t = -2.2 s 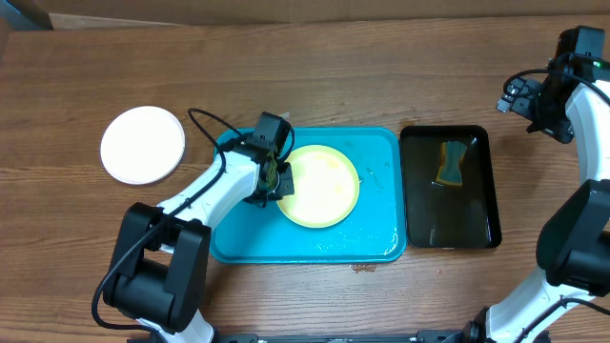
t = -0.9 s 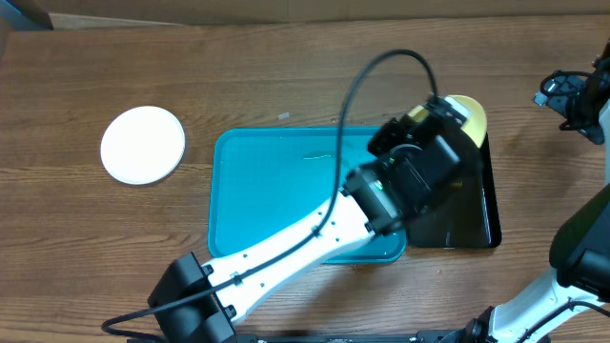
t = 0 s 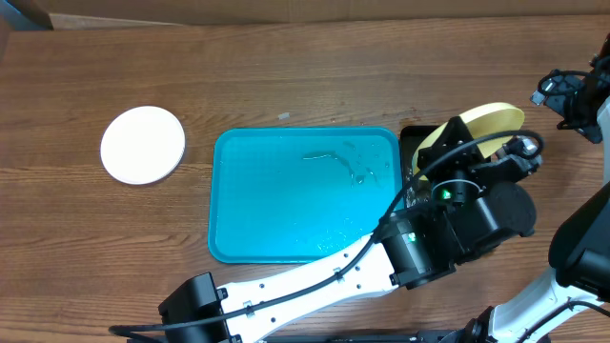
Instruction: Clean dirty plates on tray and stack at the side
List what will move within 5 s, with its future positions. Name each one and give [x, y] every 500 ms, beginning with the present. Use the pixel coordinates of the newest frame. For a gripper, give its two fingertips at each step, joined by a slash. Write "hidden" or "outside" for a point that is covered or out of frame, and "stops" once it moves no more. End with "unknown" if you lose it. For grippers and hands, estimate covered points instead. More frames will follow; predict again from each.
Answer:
yellow plate: [469, 141] [417, 152] [257, 108] [146, 122] [144, 139] stops
robot's left gripper: [449, 120]/[449, 121] [370, 124]/[371, 124] [193, 108]/[193, 107] [97, 151]/[97, 150] [103, 162]/[118, 145] [83, 124]/[116, 95] [79, 116]/[116, 84] stops
robot's right gripper: [541, 100]/[582, 126] [542, 99]/[582, 126] [542, 100]/[583, 126] [542, 100]/[582, 126] [541, 100]/[582, 126] [541, 100]/[582, 126] [541, 99]/[582, 126] [541, 100]/[582, 126] [542, 100]/[582, 126] [531, 100]/[570, 127] [460, 137]/[460, 137]

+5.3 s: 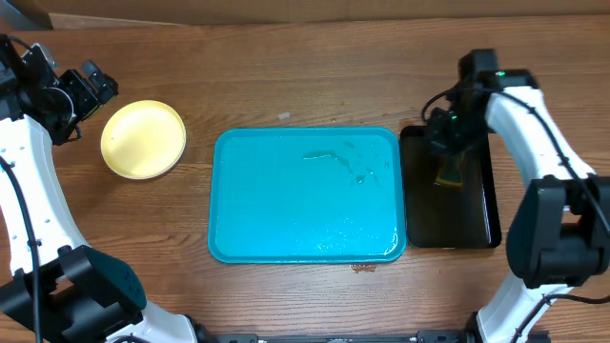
robot's right gripper: [431, 148]/[431, 148] [414, 166]/[414, 166] [411, 168]/[411, 168] [417, 112]/[450, 125] [421, 92]/[463, 108] [411, 90]/[455, 103] [445, 109]/[515, 105] [483, 162]/[557, 156] [455, 174]/[518, 163] [453, 183]/[515, 171] [445, 180]/[500, 171]

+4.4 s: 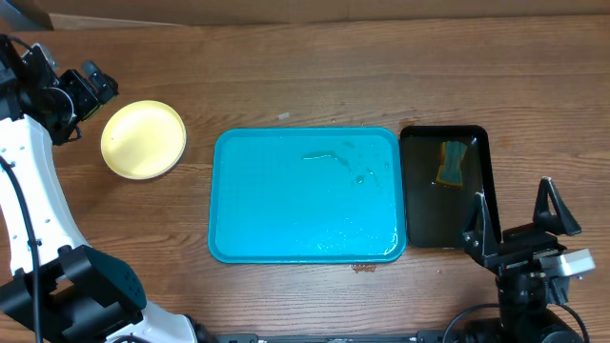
robot's left gripper: [79, 116]/[116, 84] [79, 116]/[116, 84] [79, 116]/[116, 84] [79, 116]/[116, 84] [79, 116]/[116, 84] [79, 116]/[116, 84] [79, 116]/[116, 84] [72, 119]/[111, 88] [97, 106]/[155, 83] [138, 199]/[192, 184] [132, 189]/[188, 185]
robot's right gripper: [455, 182]/[517, 171] [446, 181]/[503, 171] [431, 189]/[478, 185] [429, 190]/[478, 184] [420, 195]/[469, 181] stops

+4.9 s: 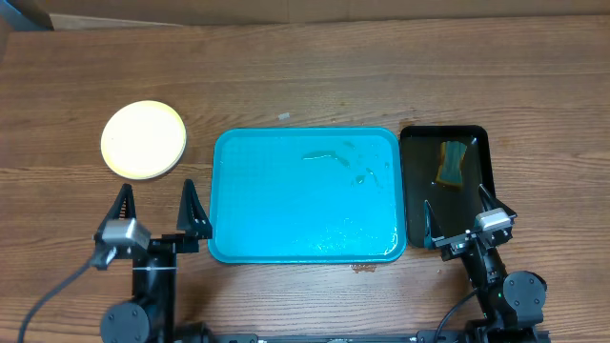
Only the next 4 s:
robot's left gripper: [130, 187]/[187, 182] [148, 195]/[198, 190] [150, 208]/[200, 200] [159, 206]/[209, 200] stops

